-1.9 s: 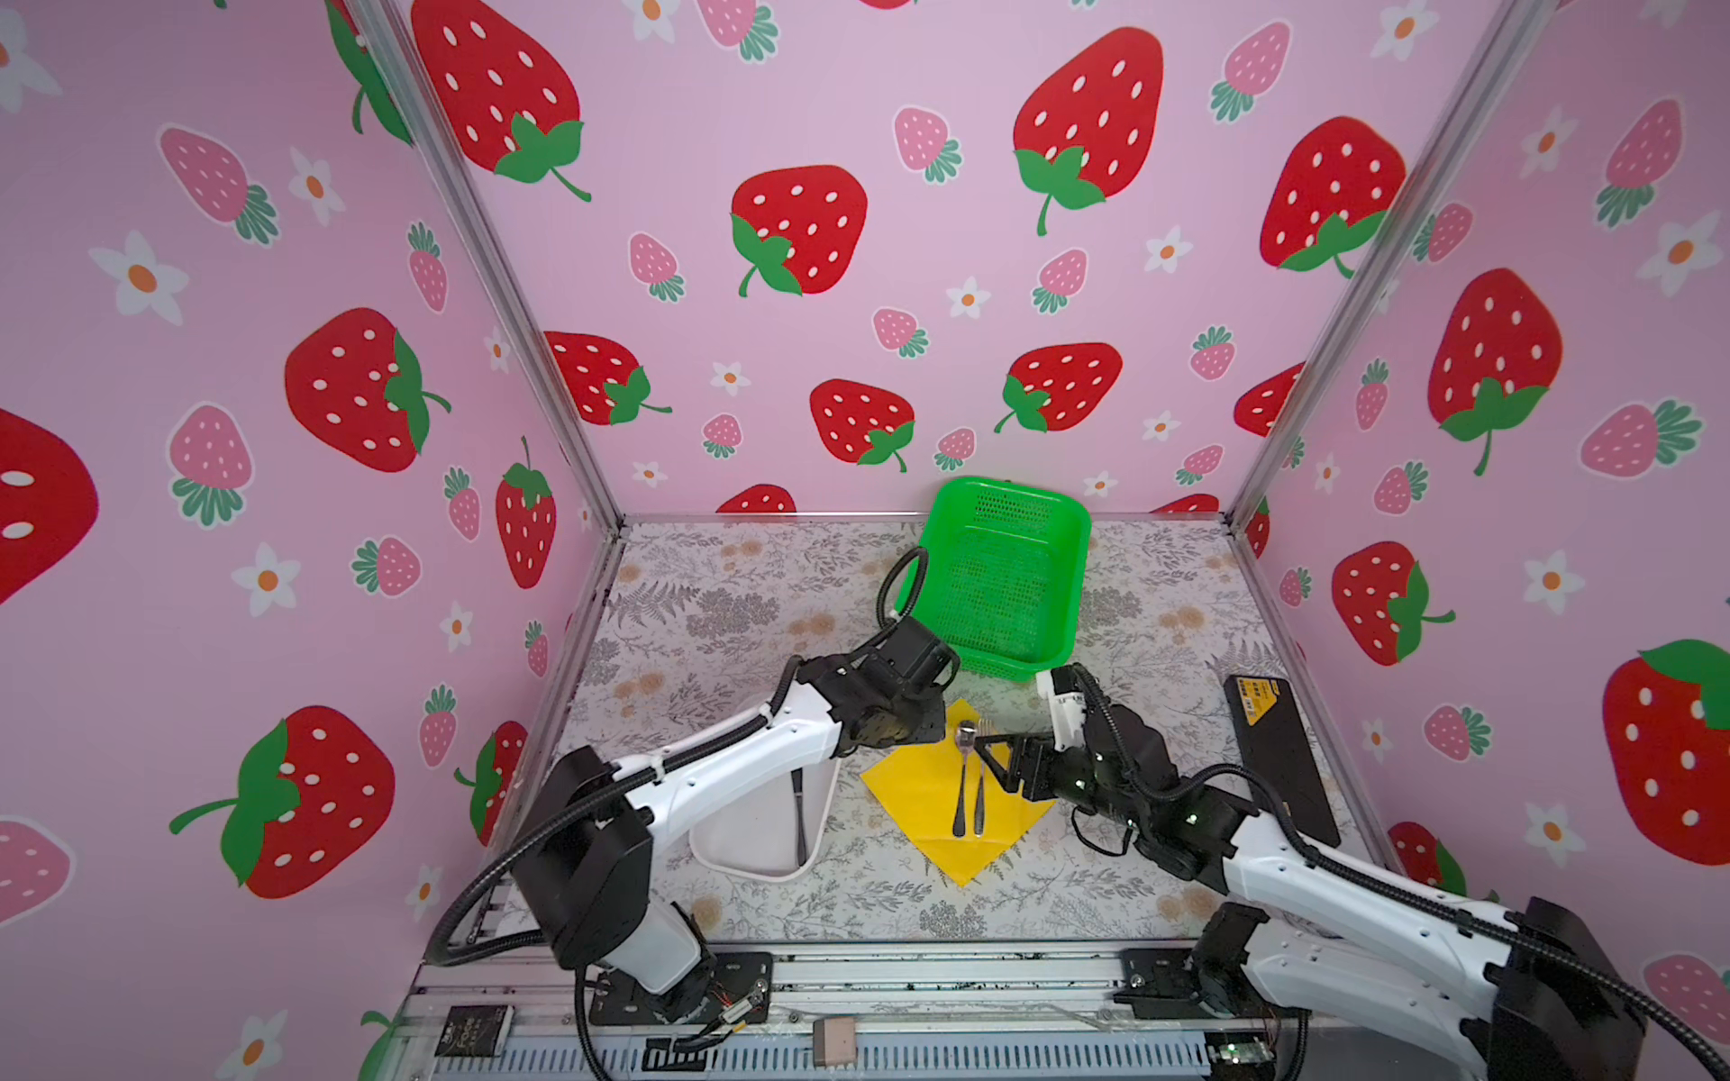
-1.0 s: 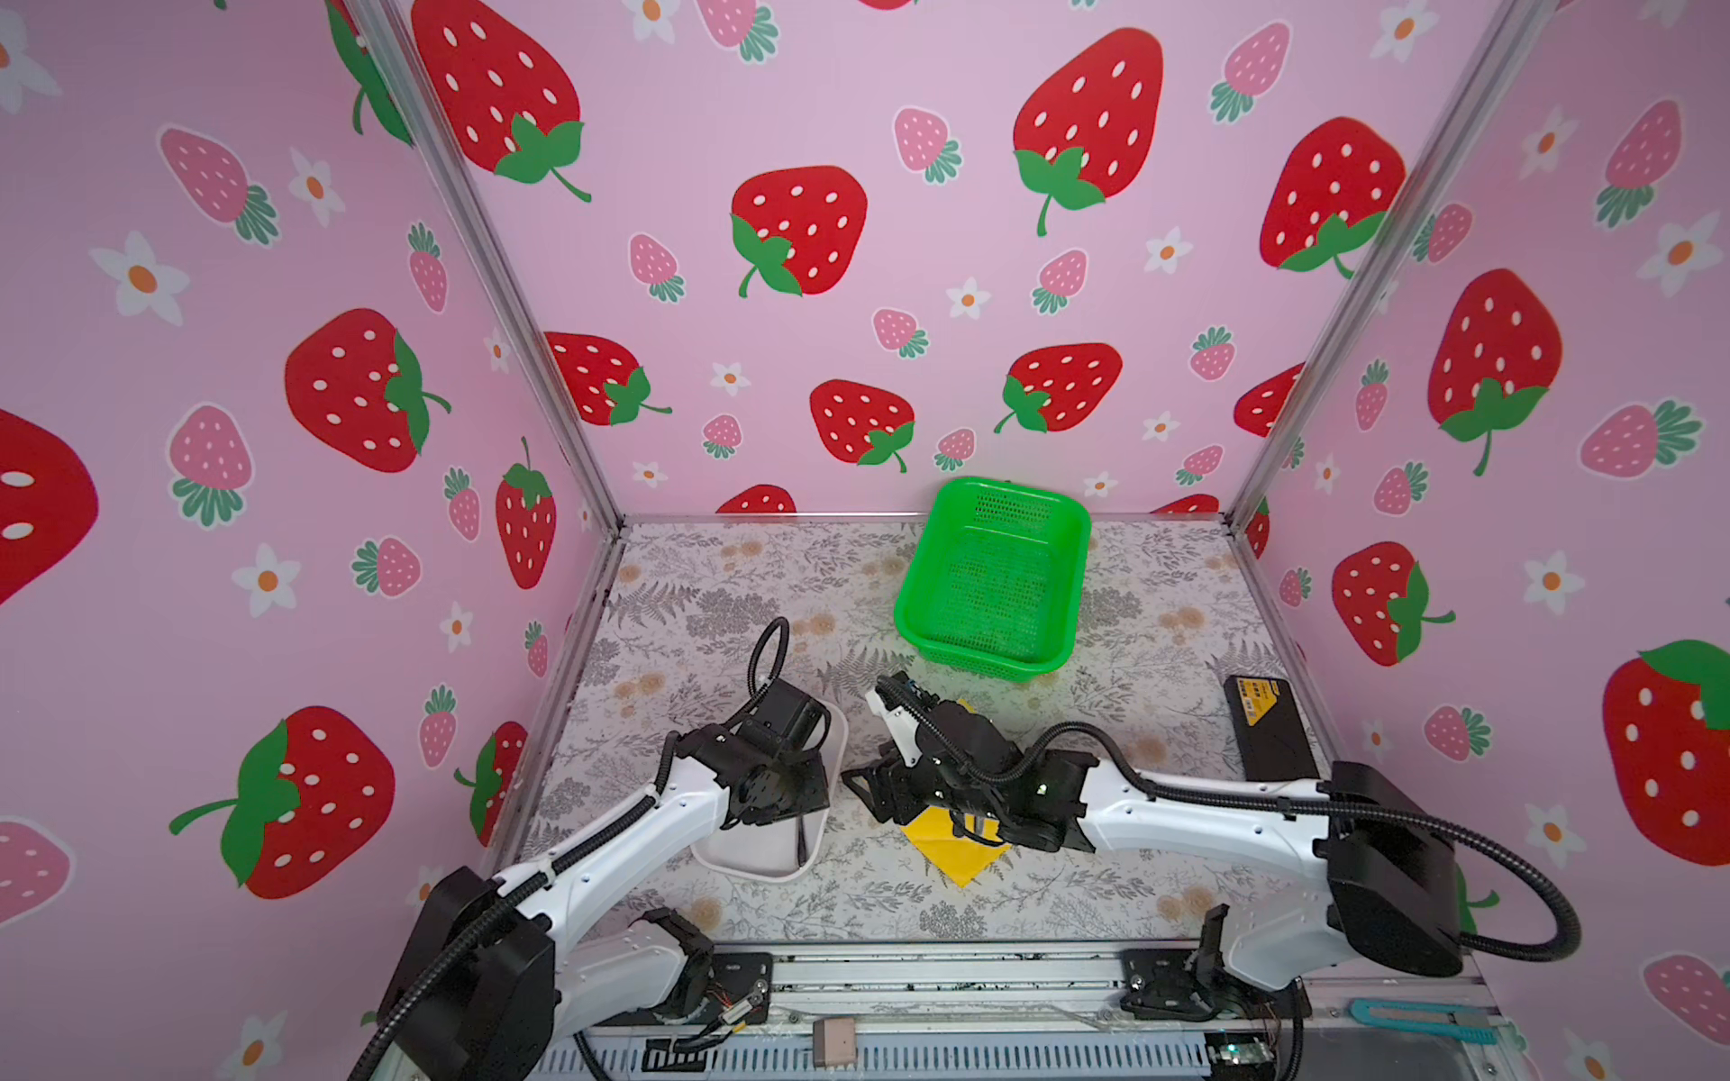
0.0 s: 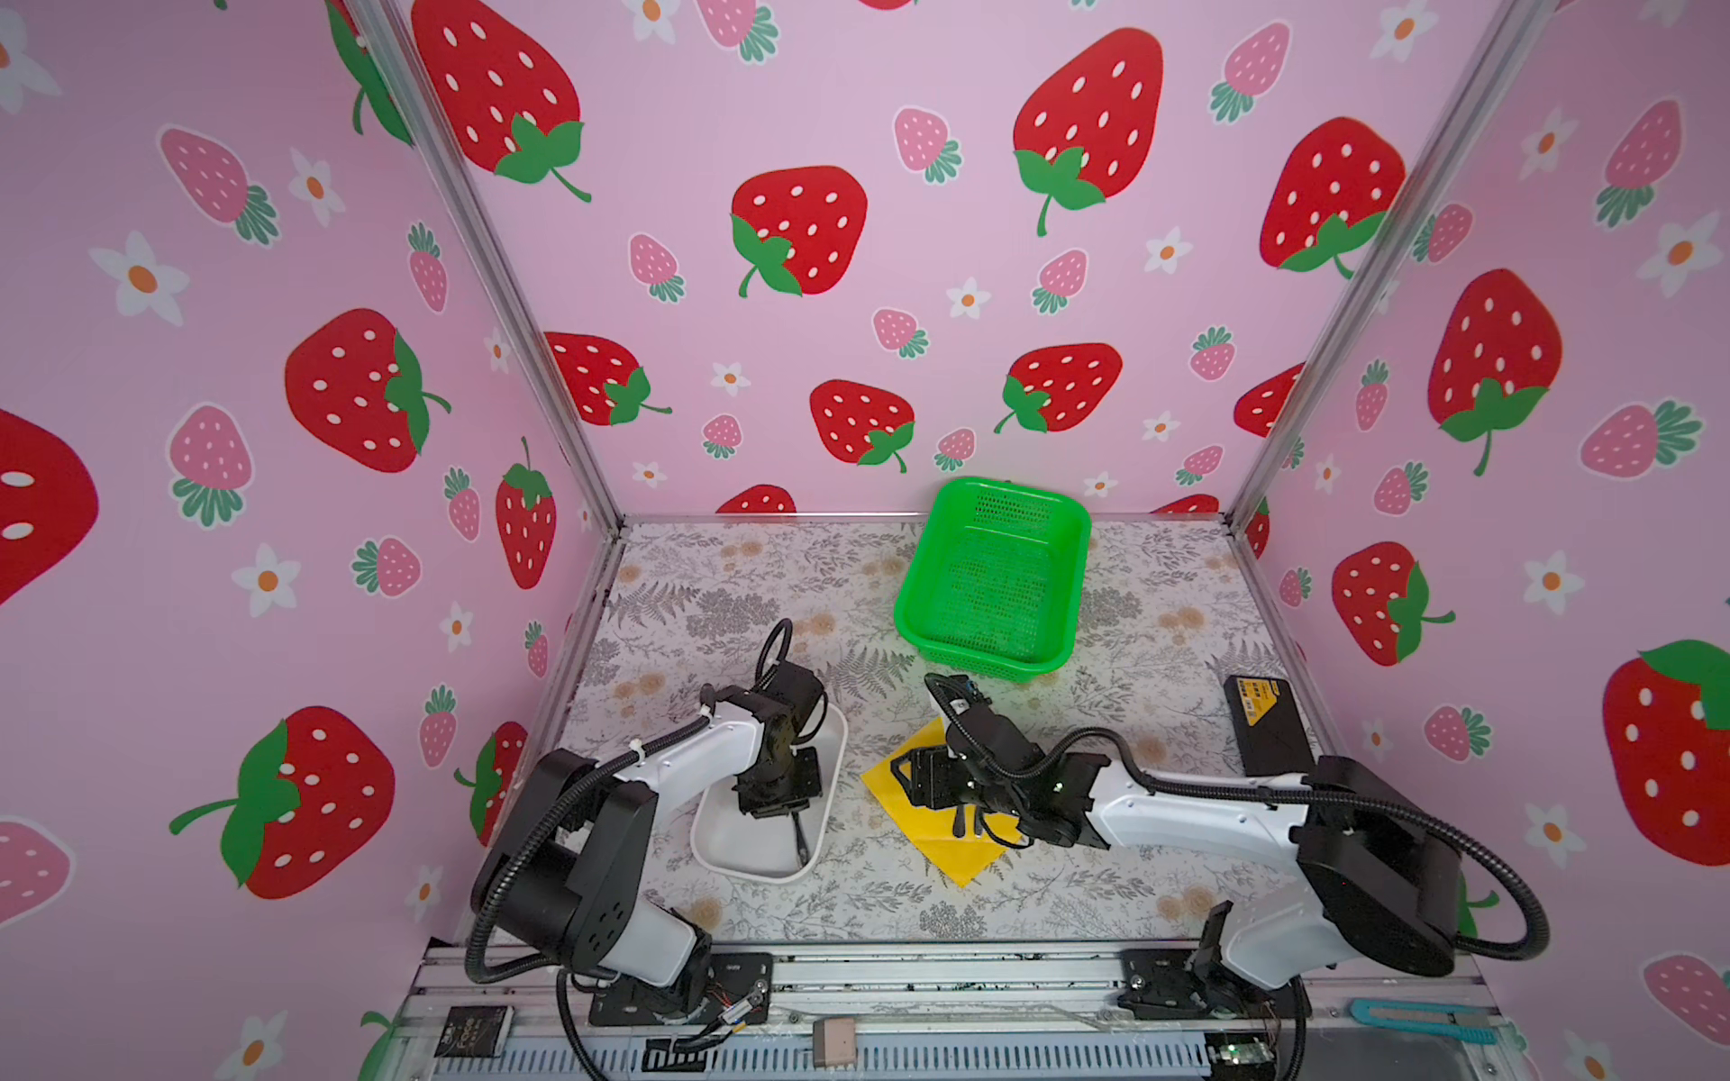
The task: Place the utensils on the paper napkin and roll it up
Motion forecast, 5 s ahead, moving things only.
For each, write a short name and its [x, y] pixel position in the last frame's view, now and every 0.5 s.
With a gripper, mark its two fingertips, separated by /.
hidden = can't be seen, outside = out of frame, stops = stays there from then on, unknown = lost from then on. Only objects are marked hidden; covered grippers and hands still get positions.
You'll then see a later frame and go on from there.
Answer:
metal knife: [792, 800] [776, 778] [749, 757] [749, 759] [749, 759] [752, 759] [750, 752] [747, 741] [761, 729] [816, 728] [897, 744]
white plastic tray: [770, 789] [765, 781] [738, 757] stops
left gripper: [778, 811]/[805, 805] [762, 786]/[787, 781] [738, 772]/[762, 767] [741, 778]/[760, 776] [743, 776]/[760, 773] [746, 776]/[760, 773] [744, 768]/[758, 766] [743, 758]/[757, 755] [757, 745]/[771, 743] [810, 745]/[823, 745] [889, 757]/[903, 757]
right gripper: [889, 762]/[914, 803] [898, 757]/[919, 797] [904, 753]/[927, 796] [898, 746]/[925, 789] [898, 746]/[925, 789] [898, 743]/[925, 786] [898, 743]/[925, 786] [898, 743]/[925, 786] [901, 742]/[928, 786] [922, 739]/[949, 785] [960, 745]/[987, 793]

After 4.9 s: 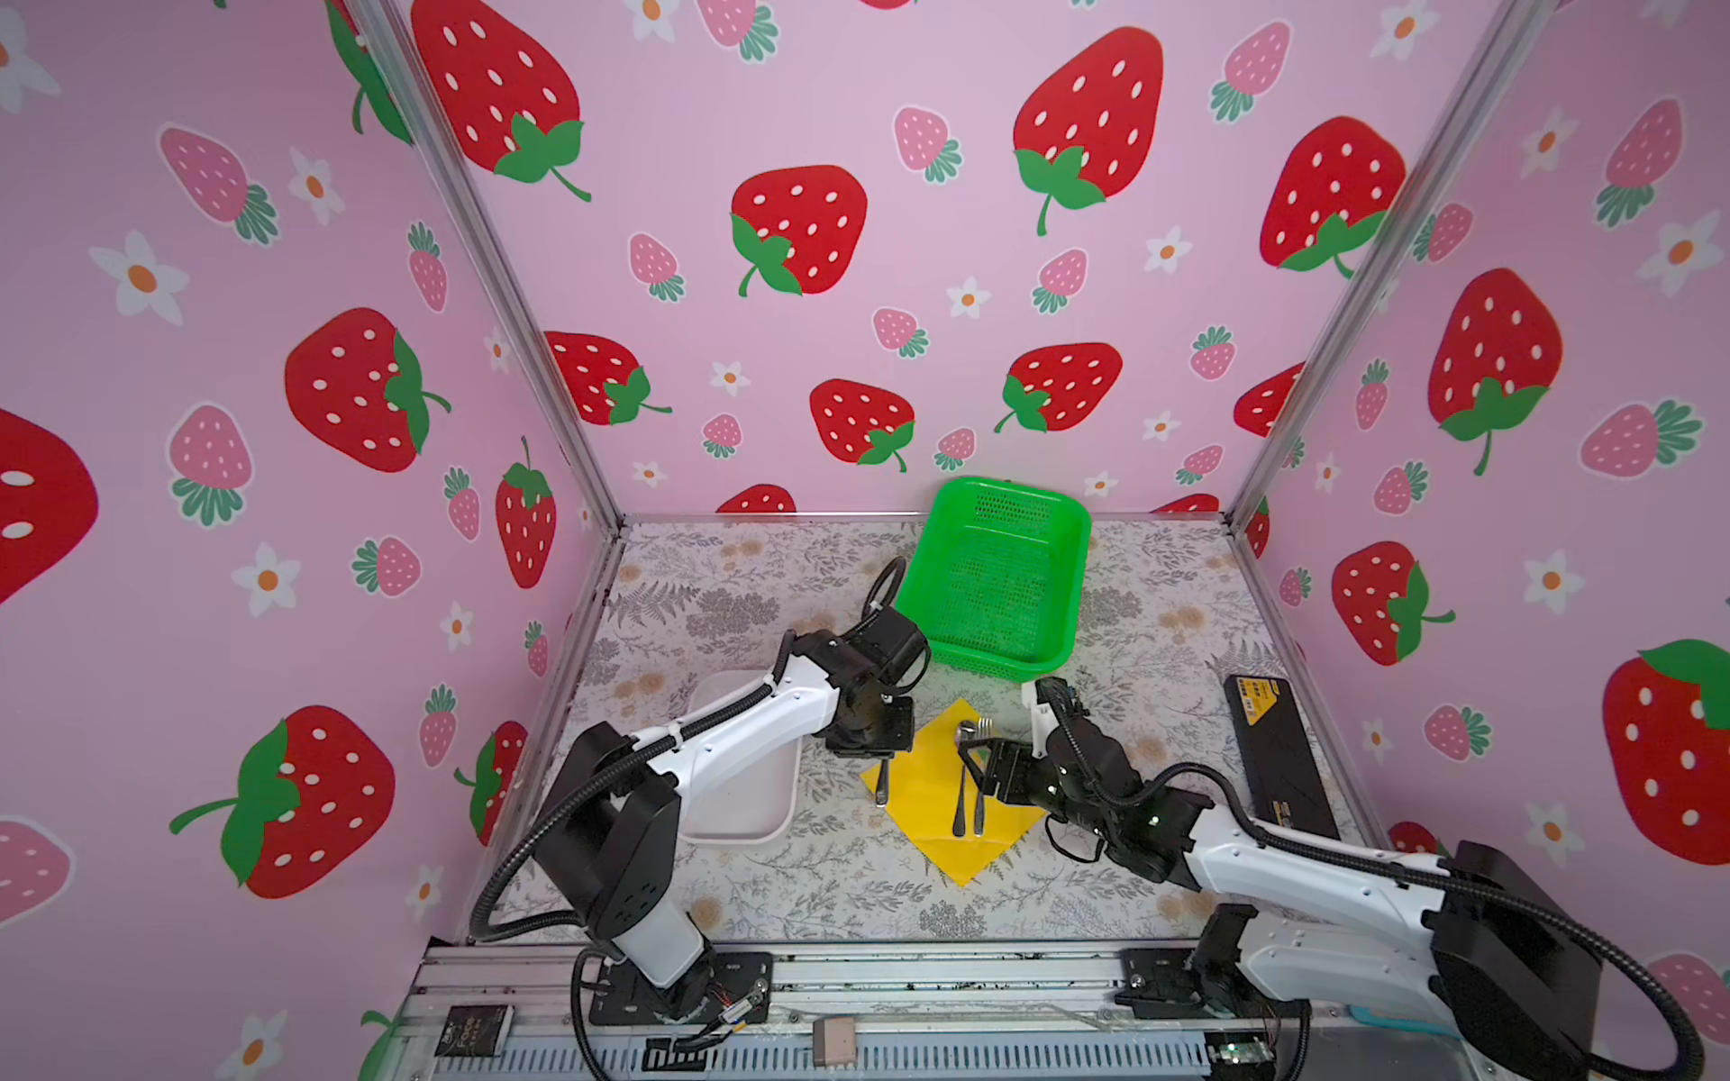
metal knife: [889, 740] [930, 757] [936, 763] stops
left gripper: [881, 754]/[895, 754] [922, 768]/[935, 768] [928, 774]/[942, 774] [934, 778]/[949, 778] [933, 776]/[956, 776] [933, 776]/[957, 776] [928, 765]/[955, 763] [900, 770]/[919, 754] [852, 798]/[871, 757] [830, 792]/[849, 743] [833, 794]/[850, 750]
right gripper: [957, 743]/[984, 792] [973, 754]/[998, 800] [975, 754]/[999, 800] [976, 754]/[1000, 800] [976, 754]/[1000, 800] [976, 754]/[1000, 800] [978, 756]/[1002, 802] [978, 740]/[1006, 789] [923, 855]/[942, 896] [951, 849]/[960, 881] [958, 859]/[966, 884]

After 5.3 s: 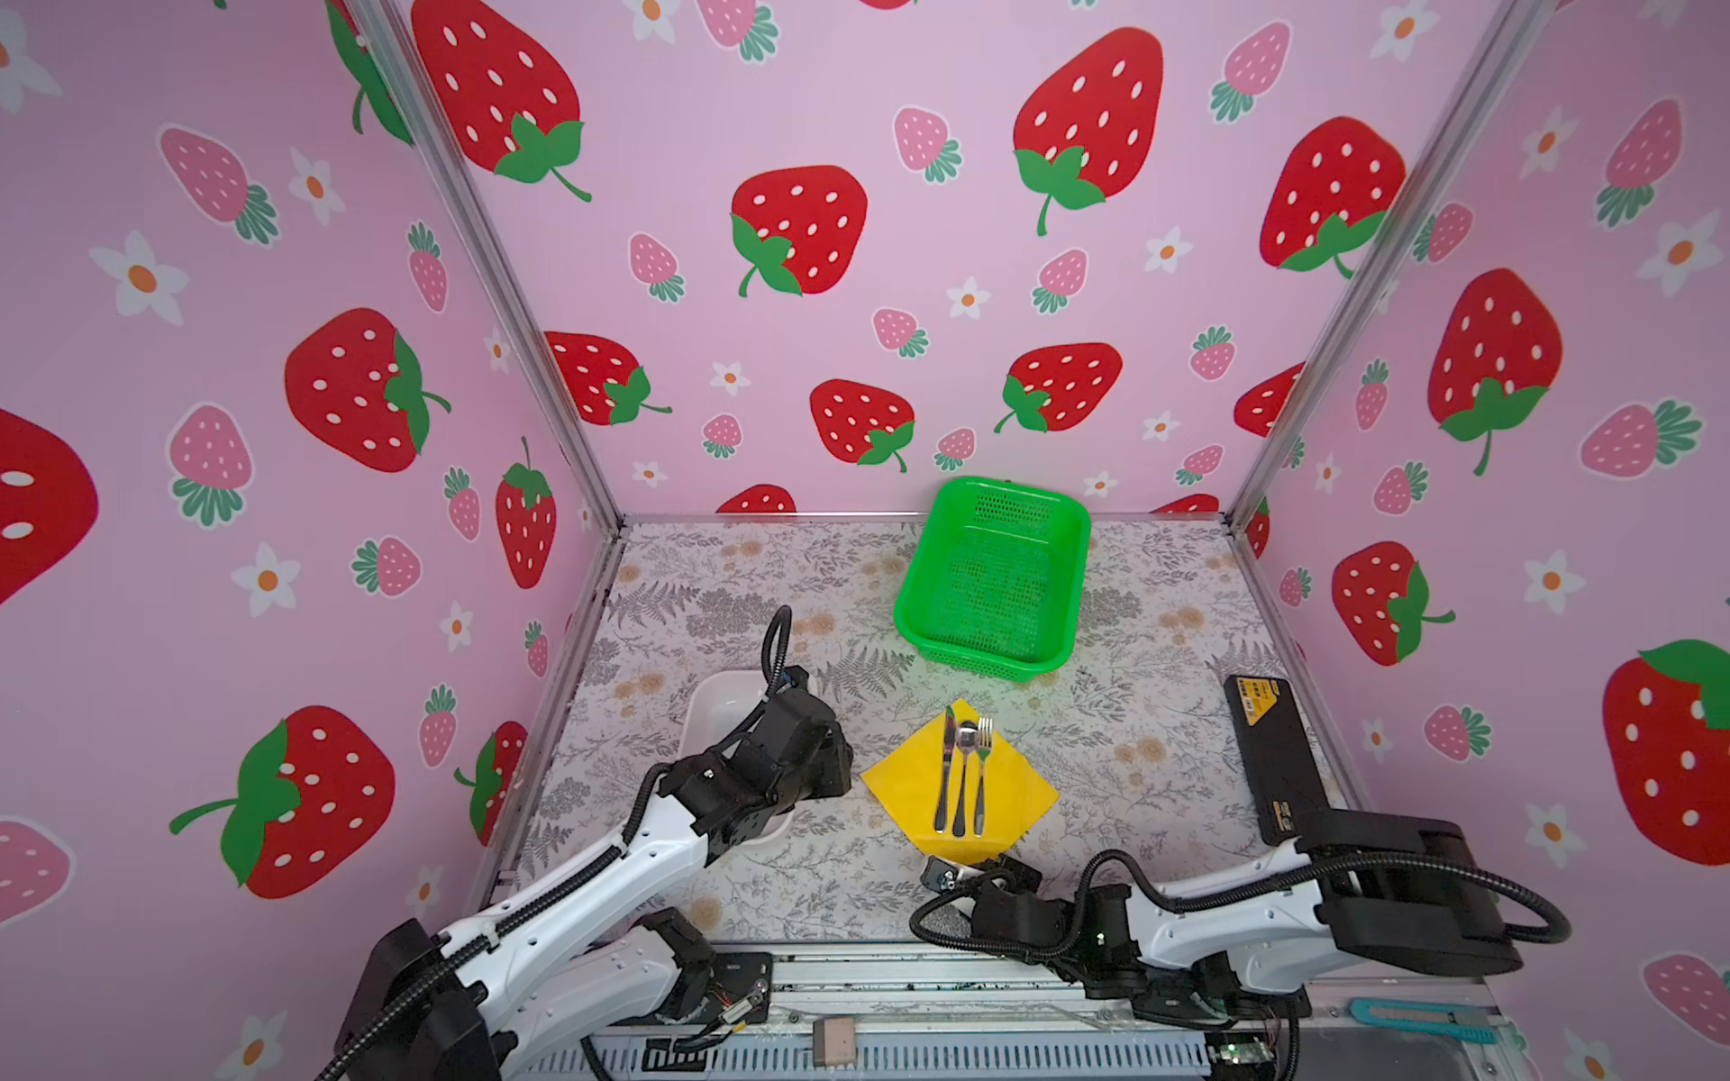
left gripper: [835, 795]/[852, 754] [841, 792]/[854, 754] [848, 792]/[864, 754] [869, 790]/[884, 755] [891, 798]/[906, 768] [916, 821]/[934, 796] [938, 829]/[956, 812] stops
right gripper: [962, 865]/[970, 886] [962, 870]/[970, 884] [960, 858]/[968, 866] [957, 830]/[966, 835] [956, 806]/[967, 808] [962, 782]/[972, 782] [965, 776]/[975, 778] [972, 784]/[981, 792] [983, 806]/[987, 821] [992, 824]/[992, 846] [996, 820]/[998, 844]

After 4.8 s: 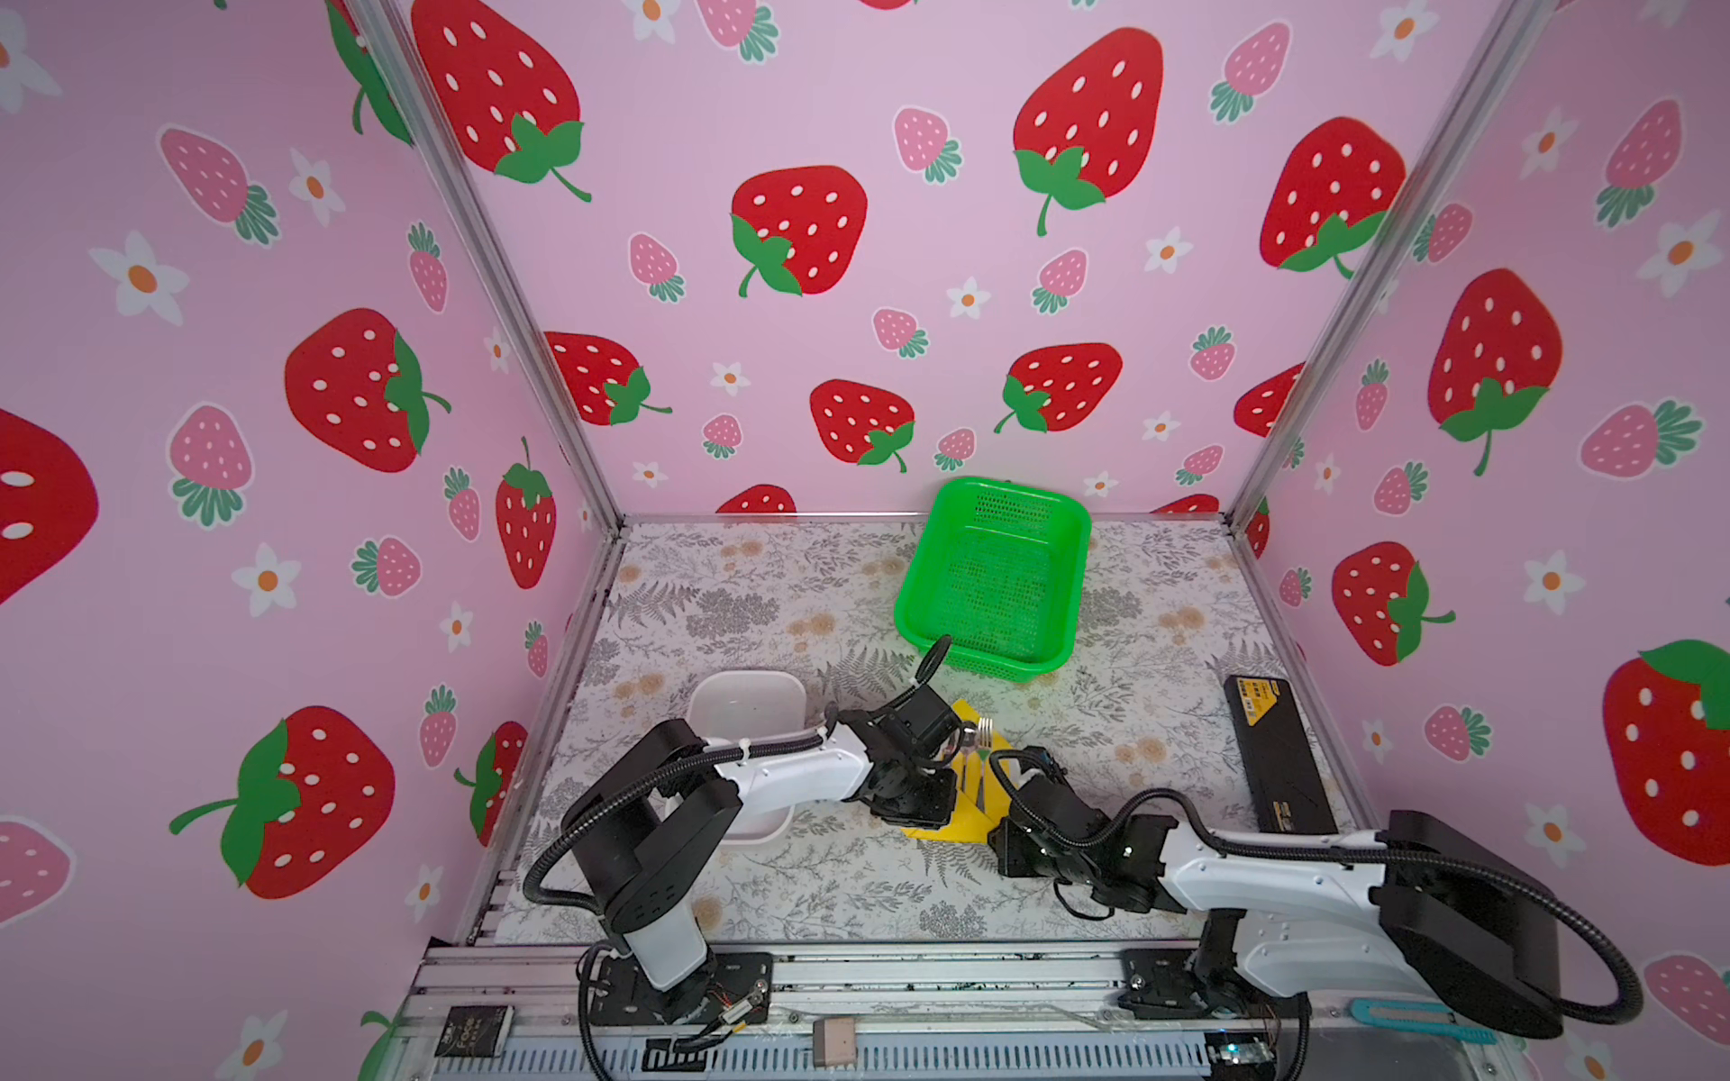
left gripper: [935, 827]/[951, 813] [935, 827]/[951, 813] [935, 827]/[951, 813] [935, 823]/[953, 810] [933, 827]/[950, 813] [921, 843]/[938, 825] [919, 843]/[935, 827] [945, 830]/[962, 816] [966, 840]/[982, 824] stops
right gripper: [992, 824]/[992, 846] [1003, 813]/[1008, 840] [1006, 816]/[1014, 843] [991, 823]/[1001, 847] [984, 827]/[995, 849] [987, 827]/[998, 849] [987, 827]/[998, 849] [989, 824]/[1000, 846] [1003, 823]/[1012, 845] [1019, 815]/[1031, 839] [1027, 808]/[1043, 834]

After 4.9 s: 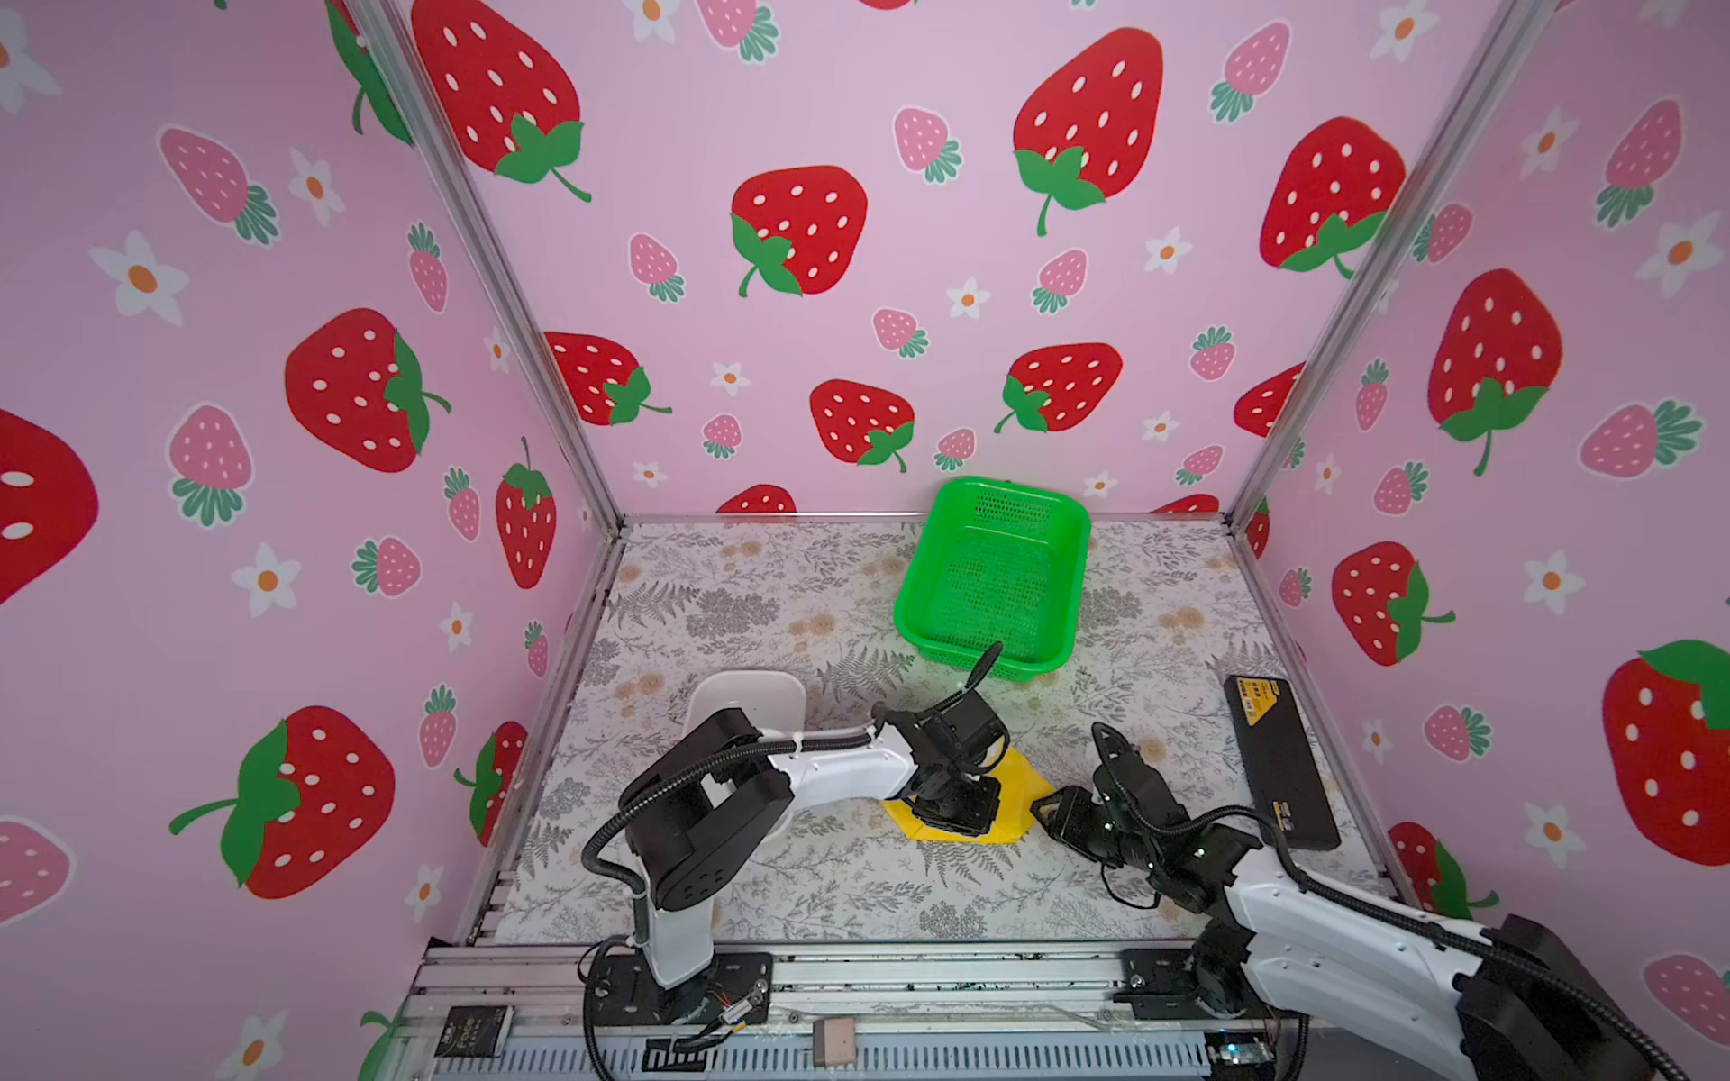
left gripper: [973, 835]/[989, 822] [973, 835]/[989, 822] [973, 835]/[989, 822] [973, 833]/[989, 819] [973, 832]/[989, 819] [973, 832]/[989, 819] [973, 831]/[989, 817] [971, 829]/[987, 816] [965, 828]/[981, 815] [958, 827]/[975, 813] [933, 816]/[949, 800]
right gripper: [1030, 805]/[1046, 832] [1016, 820]/[1032, 840] [1003, 816]/[1019, 832] [996, 778]/[1007, 789] [996, 783]/[1007, 793] [996, 797]/[1008, 808] [993, 786]/[1005, 797] [991, 775]/[1001, 786] [987, 779]/[998, 792] [982, 784]/[993, 798] [954, 786]/[965, 800]

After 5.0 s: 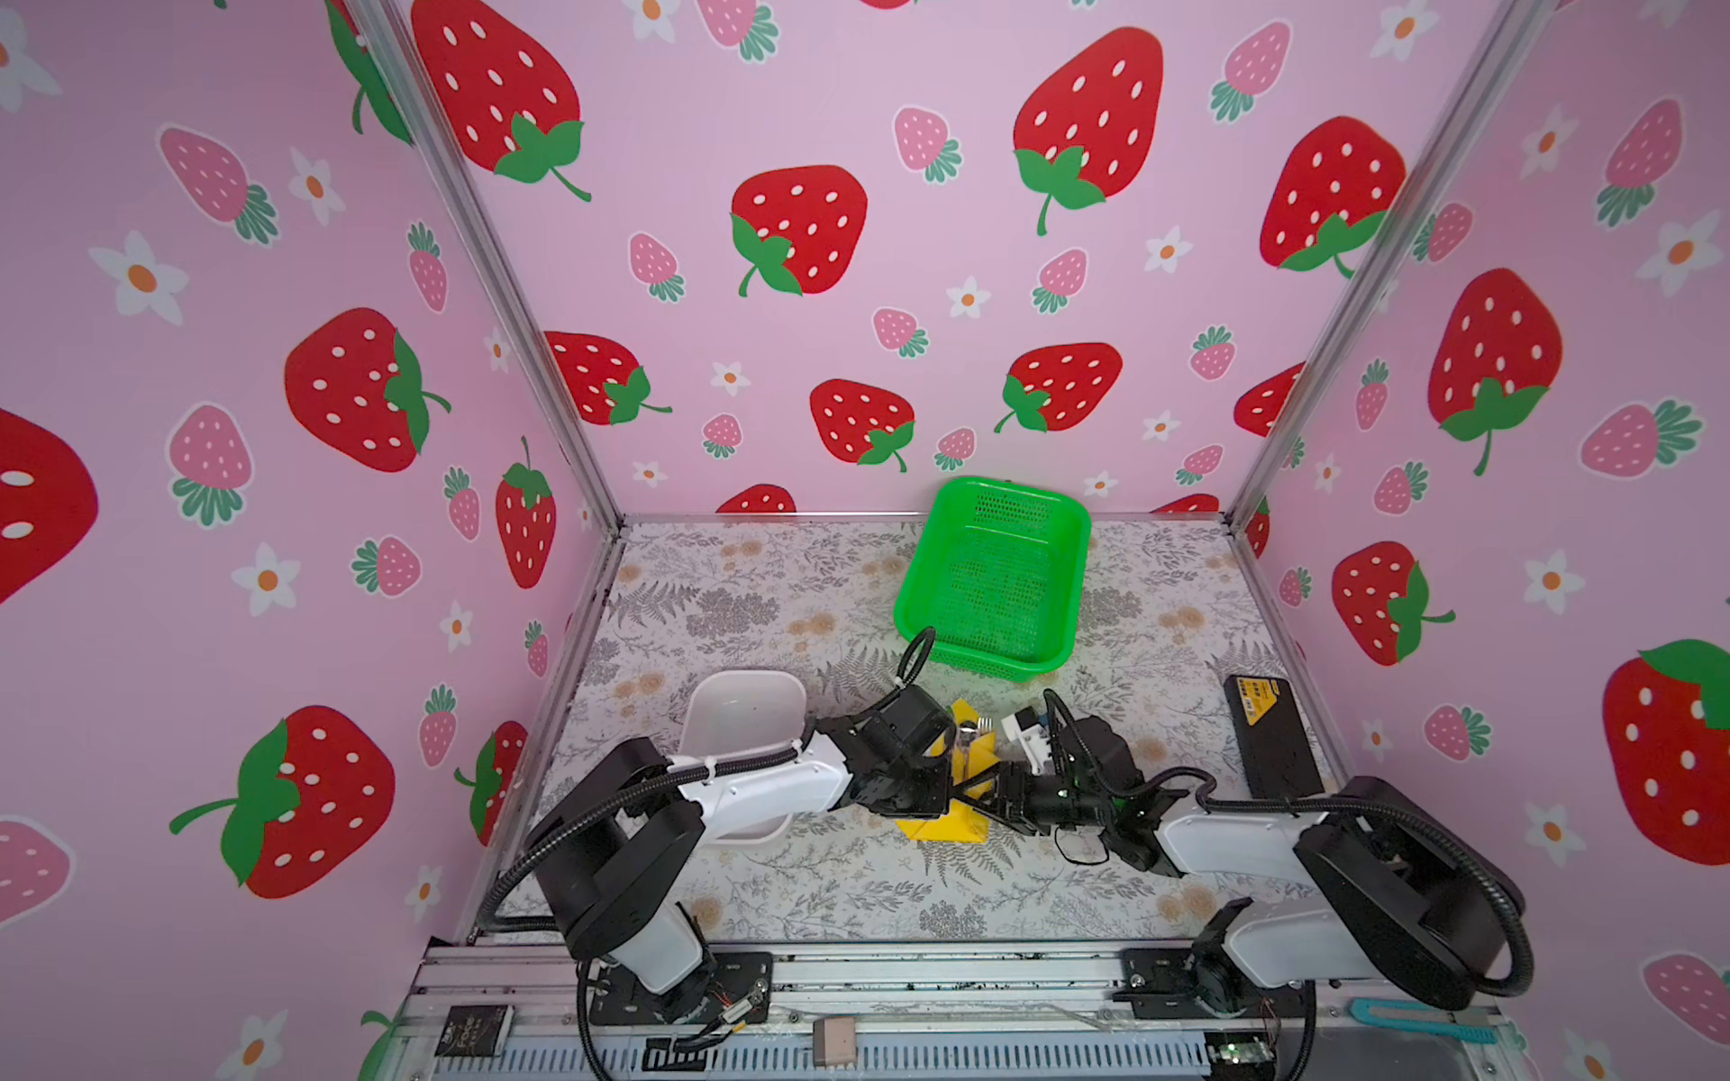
left gripper: [933, 816]/[949, 800] [926, 785]/[944, 764] [946, 768]/[963, 752] [949, 769]/[966, 753] [934, 775]/[950, 758] [923, 780]/[940, 766] [915, 783]/[932, 770] stops
right gripper: [954, 786]/[965, 800] [943, 795]/[954, 807] [941, 797]/[951, 808] [941, 797]/[951, 808] [952, 786]/[962, 797] [982, 795]/[995, 808] [989, 804]/[1003, 817] [973, 813]/[985, 825] [957, 824]/[968, 835] stops

